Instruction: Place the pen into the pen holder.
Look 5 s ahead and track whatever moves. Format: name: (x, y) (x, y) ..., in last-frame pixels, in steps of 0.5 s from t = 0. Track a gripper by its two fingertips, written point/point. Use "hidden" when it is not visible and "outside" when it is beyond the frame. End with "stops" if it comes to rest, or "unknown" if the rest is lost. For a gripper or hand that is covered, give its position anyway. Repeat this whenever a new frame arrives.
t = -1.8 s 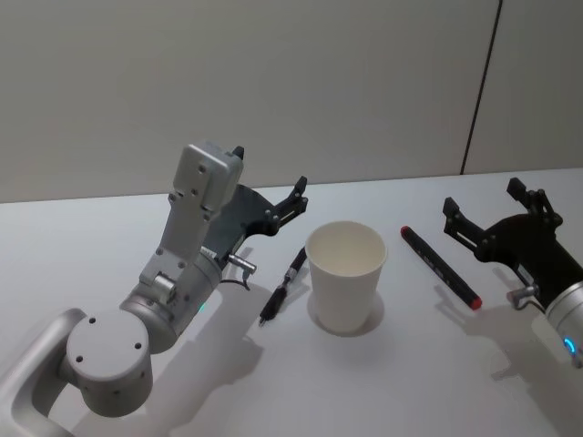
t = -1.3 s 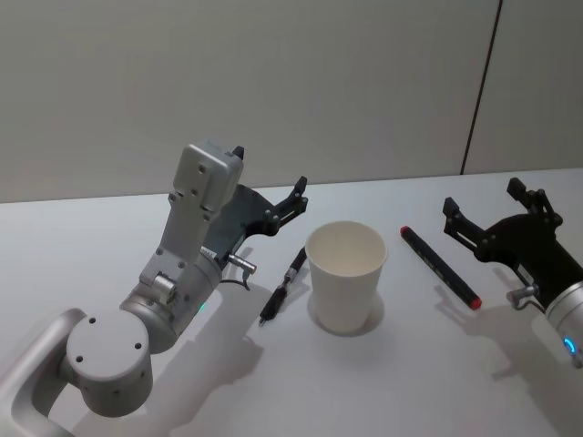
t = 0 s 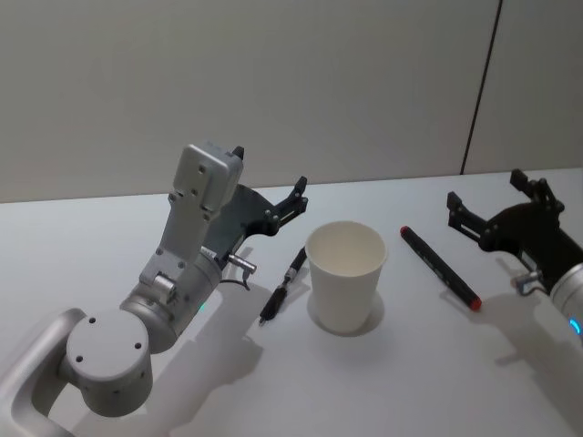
robot's right gripper: (451, 197)/(512, 175) (447, 186)/(502, 157) (429, 187)/(478, 161) (400, 201)/(445, 180) (383, 224)/(427, 206) (384, 226)/(428, 210) (389, 237)/(433, 220) (395, 244)/(435, 229) (407, 242)/(425, 235) (413, 241)/(422, 238) (413, 241)/(421, 238)

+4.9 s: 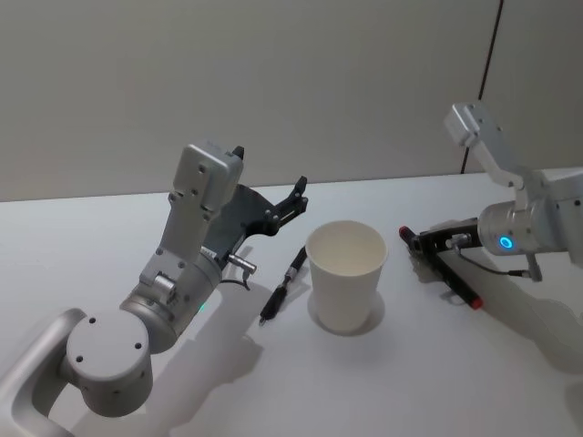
black marker with red ends: (440, 268) (430, 250) (411, 197) (391, 145) (374, 119) (358, 150) (341, 166) (349, 160) (356, 154) (344, 191) (322, 191)
robot's right gripper: (413, 241)/(422, 238) (403, 222)/(412, 219) (383, 168)/(392, 165) (366, 95)/(376, 93) (356, 78)/(365, 74) (331, 123)/(340, 116) (305, 133)/(315, 122) (314, 102)/(324, 89) (325, 122)/(335, 110) (318, 158)/(327, 149) (297, 155)/(305, 147)

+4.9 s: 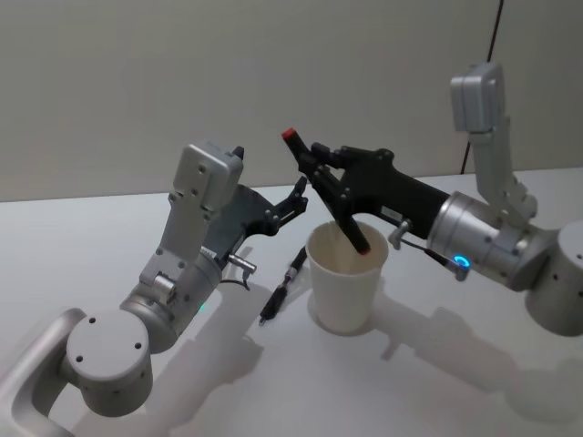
black marker with red ends: (326, 192) (305, 185) (322, 187) (333, 193) (330, 245) (342, 252) stops
robot's left gripper: (242, 153)/(300, 183) (242, 153)/(300, 183) (242, 153)/(300, 183) (242, 153)/(300, 183) (242, 153)/(300, 183) (242, 153)/(300, 183) (242, 153)/(300, 183) (242, 153)/(300, 183) (235, 170)/(293, 198) (221, 198)/(277, 225) (227, 223)/(280, 249)
robot's right gripper: (303, 158)/(311, 150) (282, 151)/(290, 144) (300, 153)/(308, 146) (314, 146)/(322, 139) (307, 150)/(331, 129) (301, 157)/(344, 119) (342, 128)/(391, 95) (406, 104)/(461, 78) (490, 82)/(553, 66) (579, 67)/outside outside

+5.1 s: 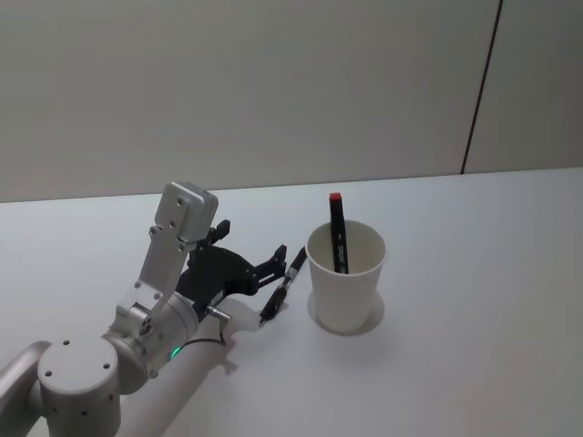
robot's left gripper: (228, 227)/(281, 252) (232, 247)/(285, 272) (246, 266)/(298, 291) (252, 273)/(303, 298) (253, 274)/(305, 300) (254, 275)/(306, 300) (255, 276)/(306, 301) (265, 280)/(297, 296) (275, 287)/(284, 292) (278, 289)/(280, 290) (278, 290)/(279, 291)

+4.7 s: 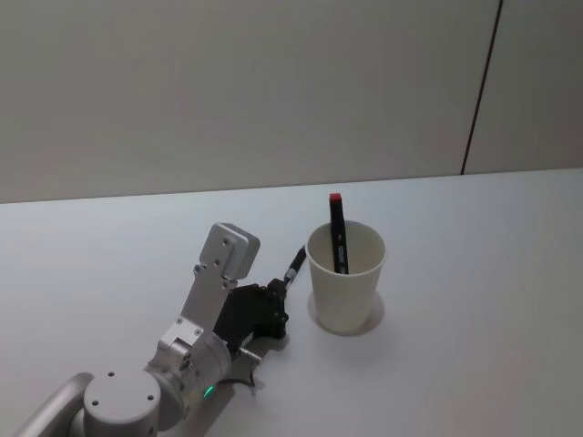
robot's left gripper: (278, 290)/(279, 290) (278, 290)/(279, 291) (270, 288)/(272, 289) (263, 282)/(265, 283) (257, 276)/(271, 283) (246, 270)/(283, 287) (239, 274)/(292, 298) (240, 278)/(293, 303) (240, 281)/(293, 305) (241, 286)/(293, 310) (246, 290)/(290, 310)

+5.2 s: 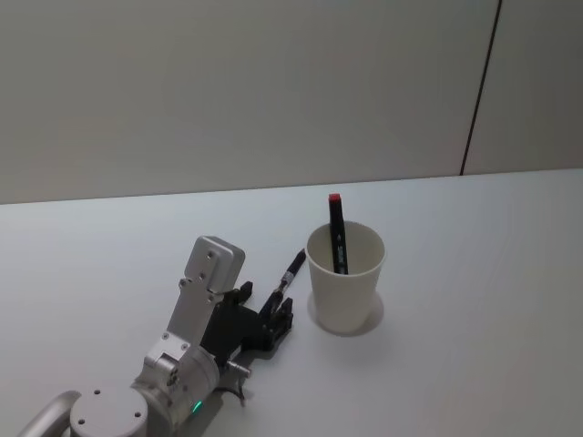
black ballpoint pen: (281, 287) (279, 287) (278, 287) (276, 285) (271, 253) (264, 180) (258, 92) (252, 31) (244, 7) (240, 0) (240, 0)
robot's left gripper: (251, 292)/(286, 308) (256, 295)/(279, 306) (261, 299)/(271, 304) (261, 299)/(271, 304) (254, 273)/(265, 278) (244, 208)/(256, 213) (236, 122)/(251, 128) (228, 46)/(245, 52) (223, 17)/(242, 23) (221, 8)/(240, 15) (221, 5)/(239, 12)

